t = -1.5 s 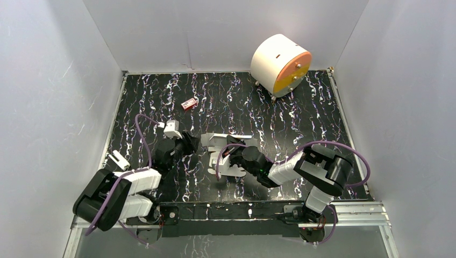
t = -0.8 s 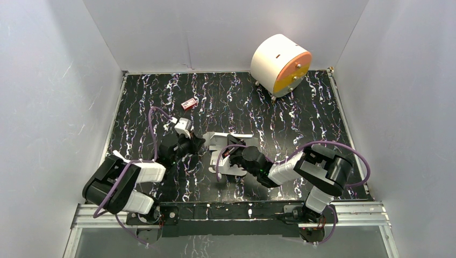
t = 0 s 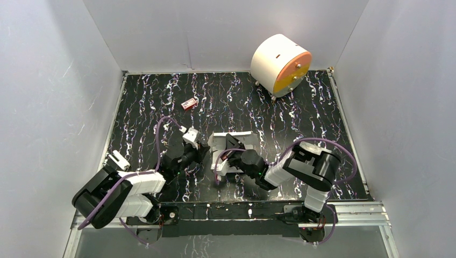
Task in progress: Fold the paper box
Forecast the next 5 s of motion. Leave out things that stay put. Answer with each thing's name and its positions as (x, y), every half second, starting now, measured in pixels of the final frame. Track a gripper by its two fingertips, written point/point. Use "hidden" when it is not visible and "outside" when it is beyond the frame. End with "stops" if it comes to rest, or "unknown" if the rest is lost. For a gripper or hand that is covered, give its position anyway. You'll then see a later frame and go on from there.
robot's left gripper: (210, 146)/(211, 146) (212, 148)/(212, 149) (217, 151)/(218, 152) (213, 146)/(219, 149) (191, 133)/(198, 134) (196, 133)/(202, 134) (206, 137)/(210, 139) (209, 139)/(212, 141) (215, 144)/(218, 146) stops

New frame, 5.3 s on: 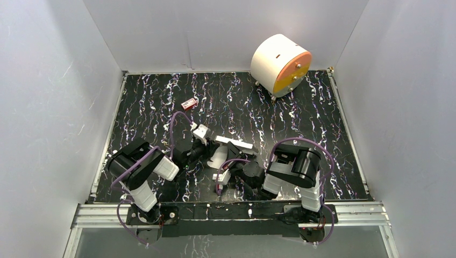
white paper box: (231, 155) (229, 154) (228, 149) (232, 141) (232, 141) (232, 141) (231, 144) (227, 146) (226, 145) stops
robot's left gripper: (216, 141)/(219, 143) (216, 138)/(218, 139) (215, 137)/(217, 138) (213, 136)/(215, 136) (213, 136)/(215, 137) (213, 136)/(216, 137) (214, 136)/(216, 137) (213, 135)/(215, 136) (212, 133)/(214, 133) (209, 133)/(213, 134) (200, 132)/(205, 134)
robot's right gripper: (227, 143)/(227, 143) (226, 142)/(226, 142) (224, 143)/(224, 143) (225, 144)/(226, 137) (241, 133)/(249, 119) (246, 131)/(252, 117) (240, 129)/(242, 123) (241, 134)/(242, 132) (239, 137)/(239, 135) stops

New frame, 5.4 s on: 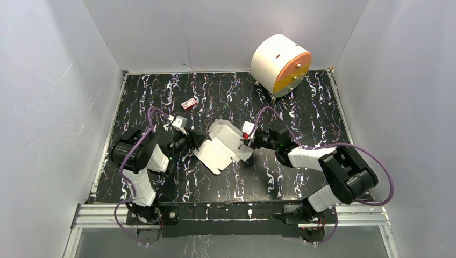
white paper box: (223, 146) (224, 146) (224, 146) (225, 148) (227, 149) (230, 144) (231, 142) (231, 145) stops
robot's left gripper: (201, 132)/(207, 134) (201, 131)/(208, 133) (200, 129)/(207, 131) (200, 129)/(207, 131) (199, 129)/(207, 130) (195, 125)/(202, 125) (195, 125)/(202, 125) (197, 125)/(204, 125) (204, 126)/(210, 127) (212, 130)/(216, 133) (214, 134)/(218, 138)
robot's right gripper: (240, 139)/(243, 131) (236, 128)/(242, 117) (240, 134)/(246, 128) (241, 136)/(243, 134) (242, 136)/(242, 136) (242, 125)/(242, 125) (238, 121)/(238, 121) (238, 130)/(238, 130) stops

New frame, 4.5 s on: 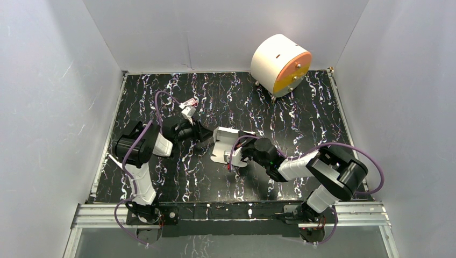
robot's left gripper: (211, 130)/(216, 133) (214, 134)/(218, 138) (214, 132)/(219, 136) (215, 131)/(220, 136) (216, 129)/(222, 133) (217, 127)/(223, 132) (220, 127)/(224, 131) (214, 129)/(221, 135) (209, 128)/(215, 135) (198, 126)/(205, 130) (205, 124)/(210, 128)

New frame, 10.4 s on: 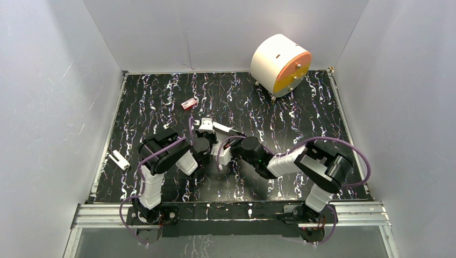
robot's left gripper: (209, 123)/(212, 123) (209, 124)/(212, 124) (210, 123)/(213, 123) (209, 123)/(212, 123) (209, 122)/(212, 122) (210, 122)/(212, 122) (203, 127)/(209, 127) (191, 131)/(202, 132) (186, 122)/(199, 121) (188, 115)/(201, 112) (197, 117)/(209, 114)
robot's right gripper: (229, 132)/(229, 132) (228, 131)/(228, 131) (227, 131)/(227, 131) (227, 131)/(227, 131) (228, 130)/(228, 130) (227, 130)/(227, 130) (225, 132)/(225, 132) (227, 131)/(227, 131) (228, 134)/(228, 130) (231, 139)/(232, 127) (231, 135)/(240, 123)

